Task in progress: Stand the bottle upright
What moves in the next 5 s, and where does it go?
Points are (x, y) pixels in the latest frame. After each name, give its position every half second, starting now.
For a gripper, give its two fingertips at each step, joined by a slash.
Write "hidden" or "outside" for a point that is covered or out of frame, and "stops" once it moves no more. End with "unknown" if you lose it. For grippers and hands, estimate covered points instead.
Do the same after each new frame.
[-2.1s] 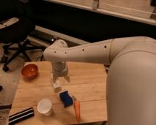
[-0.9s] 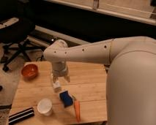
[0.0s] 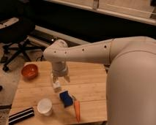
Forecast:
robot's right gripper: (54, 81)/(69, 79) (52, 77)/(67, 74) (50, 69)/(65, 65) (46, 65)/(59, 60) (44, 64)/(57, 60) (46, 67)/(58, 63) (47, 69)/(58, 65) (46, 71)/(58, 67) (47, 74)/(58, 69) stops

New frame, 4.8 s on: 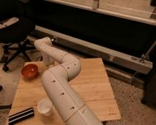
robot's right gripper: (47, 74)/(58, 70) (47, 71)/(59, 68) (49, 69)/(60, 67) (48, 71)/(59, 68) (46, 72)/(58, 69) (47, 73)/(58, 70) (49, 73)/(57, 71) (49, 74)/(57, 72) (50, 71)/(57, 69) (49, 66)/(57, 64) (50, 63)/(57, 62)

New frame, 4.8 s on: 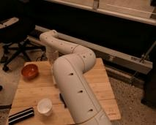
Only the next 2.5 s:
small clear bottle with white label: (56, 76) (56, 75) (56, 74) (56, 72) stops
robot's right gripper: (49, 64)/(57, 62) (50, 64)/(58, 62) (50, 63)/(58, 62) (50, 63)/(58, 61) (48, 64)/(61, 62) (45, 66)/(62, 63)

